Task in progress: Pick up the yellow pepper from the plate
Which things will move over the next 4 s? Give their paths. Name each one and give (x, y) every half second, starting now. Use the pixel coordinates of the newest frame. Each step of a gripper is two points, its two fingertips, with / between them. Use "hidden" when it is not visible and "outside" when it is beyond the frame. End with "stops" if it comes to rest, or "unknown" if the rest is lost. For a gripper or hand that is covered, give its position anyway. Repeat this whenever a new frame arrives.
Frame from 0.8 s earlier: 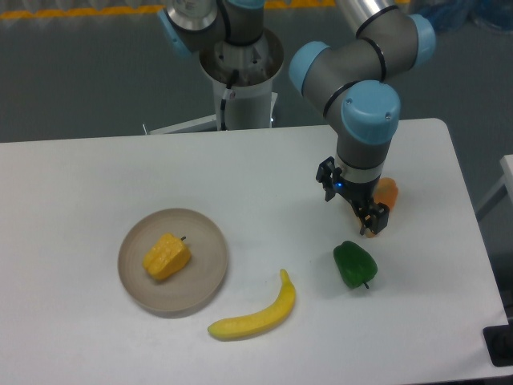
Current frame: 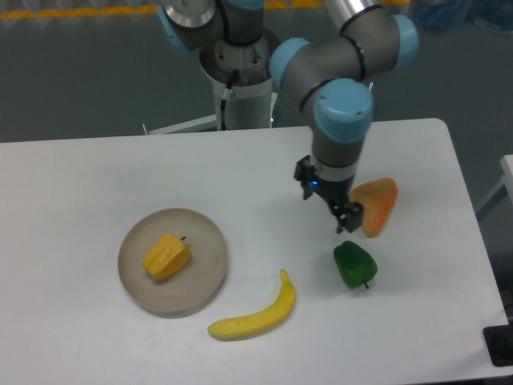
yellow pepper: (167, 257) (167, 257) (167, 257) (167, 257) (167, 257) (170, 257) (232, 243) (314, 219) (358, 209)
gripper: (347, 229)/(315, 198) (278, 234)/(247, 204) (235, 247)/(203, 220) (195, 253)/(163, 228) (177, 266)/(146, 241) (162, 265)/(162, 265) (216, 250)/(216, 250) (325, 218)/(325, 218) (362, 208)/(362, 208)

